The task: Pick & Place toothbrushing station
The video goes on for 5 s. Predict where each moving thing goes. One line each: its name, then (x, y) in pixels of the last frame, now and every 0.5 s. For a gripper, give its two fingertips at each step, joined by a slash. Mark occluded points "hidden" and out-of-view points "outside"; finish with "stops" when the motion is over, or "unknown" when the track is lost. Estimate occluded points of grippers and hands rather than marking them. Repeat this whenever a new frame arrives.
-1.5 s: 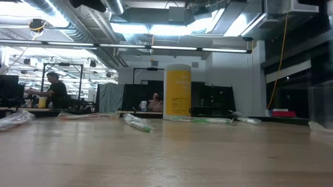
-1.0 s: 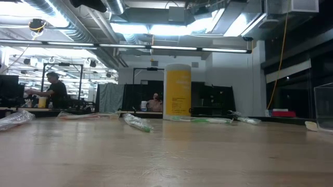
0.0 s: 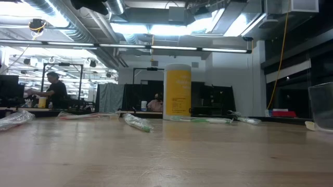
right gripper: outside outside outside outside outside outside outside outside outside (307, 47)/(326, 72) (300, 64)/(320, 83)

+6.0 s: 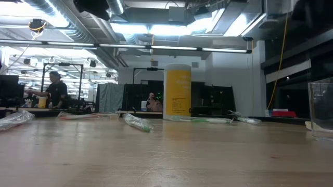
clear plastic organizer: (323, 110) (323, 110) (323, 110) (323, 110) (323, 110) (323, 110) (320, 110) (316, 110) (313, 110) (309, 110) (307, 110)
blue mouthwash bottle: hidden hidden hidden hidden hidden hidden hidden hidden (325, 101) (306, 103) (294, 103)
left gripper: (108, 20)/(109, 8) (107, 22)/(109, 11) (106, 22)/(107, 11) (103, 19)/(102, 7) stops
right gripper: (314, 39)/(330, 44) (311, 56)/(325, 69) (306, 72)/(320, 85) (299, 80)/(318, 90) (303, 83)/(321, 91) (306, 88)/(323, 94) (304, 94)/(319, 98) (300, 99)/(314, 100) (296, 101)/(307, 101) (288, 101)/(298, 101) (282, 101)/(292, 101)

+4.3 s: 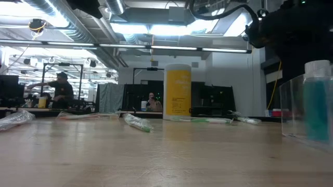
blue mouthwash bottle: (317, 102) (294, 103) stops
left gripper: (101, 18)/(100, 6) (101, 18)/(100, 6) (101, 18)/(100, 6) (102, 20)/(102, 7) (106, 27)/(112, 16) (104, 71)/(118, 59) (106, 86)/(119, 78) (110, 94)/(120, 89) (113, 101)/(121, 100) (115, 107)/(121, 108) (117, 114)/(122, 117)
right gripper: (293, 101)/(303, 101) (283, 101)/(293, 101) (281, 100)/(291, 100) (265, 78)/(282, 79) (229, 22)/(238, 32) (201, 15)/(213, 13) (197, 12)/(210, 8) (199, 9)/(213, 6) (202, 6)/(215, 3) stops

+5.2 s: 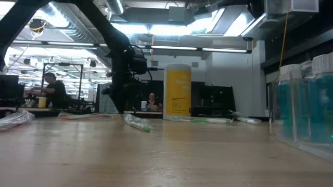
wrapped orange toothbrush: (89, 116) (129, 90) (174, 25) (207, 26) (233, 28) (249, 25) (266, 22) (265, 23) (263, 23) (259, 24) (243, 24)
left gripper: (120, 114)/(122, 115) (141, 65)/(144, 64) outside outside outside outside outside outside outside outside outside
right gripper: (203, 10)/(216, 6) outside outside outside outside outside outside outside outside (237, 8)/(254, 3) outside

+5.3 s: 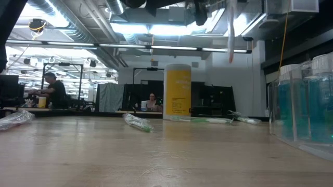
wrapped orange toothbrush: (232, 24) (234, 22) (231, 18) (220, 17) (224, 18) (230, 16) (260, 13) (281, 22) (289, 31) (293, 40) (283, 59)

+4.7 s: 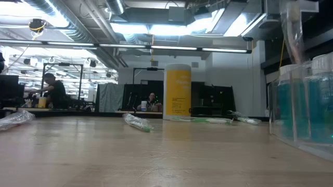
wrapped orange toothbrush: (295, 44) (275, 68) (267, 78) stops

